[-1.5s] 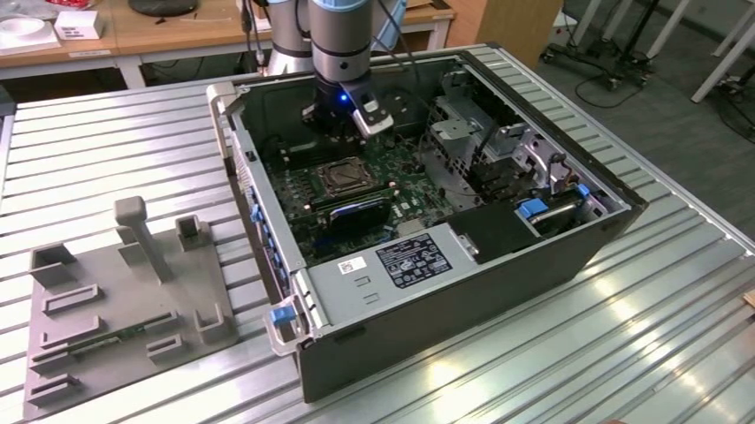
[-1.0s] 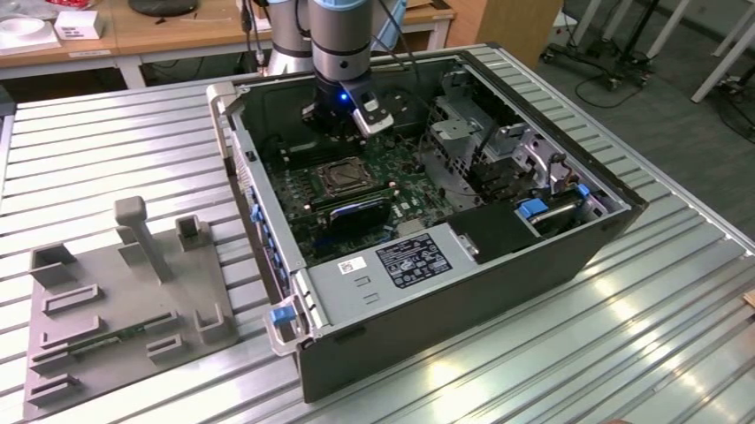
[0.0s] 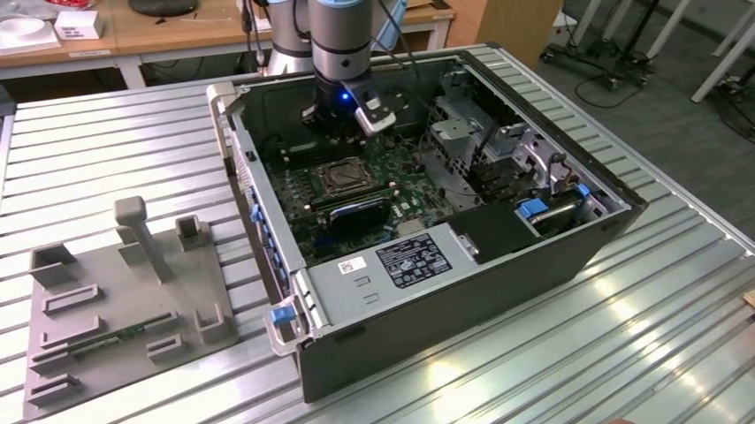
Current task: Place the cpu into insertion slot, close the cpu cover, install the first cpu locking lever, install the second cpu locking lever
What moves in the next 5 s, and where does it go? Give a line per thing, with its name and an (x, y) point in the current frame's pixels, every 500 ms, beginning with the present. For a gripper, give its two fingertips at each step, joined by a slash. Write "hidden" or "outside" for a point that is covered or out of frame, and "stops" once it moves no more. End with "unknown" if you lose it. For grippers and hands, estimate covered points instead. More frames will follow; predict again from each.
gripper: (344, 151)/(344, 151) (344, 154)/(343, 154) (343, 158)/(343, 158) (342, 162)/(342, 162) (343, 162)/(343, 162) (344, 163)/(343, 163) (346, 166)/(345, 166) stops

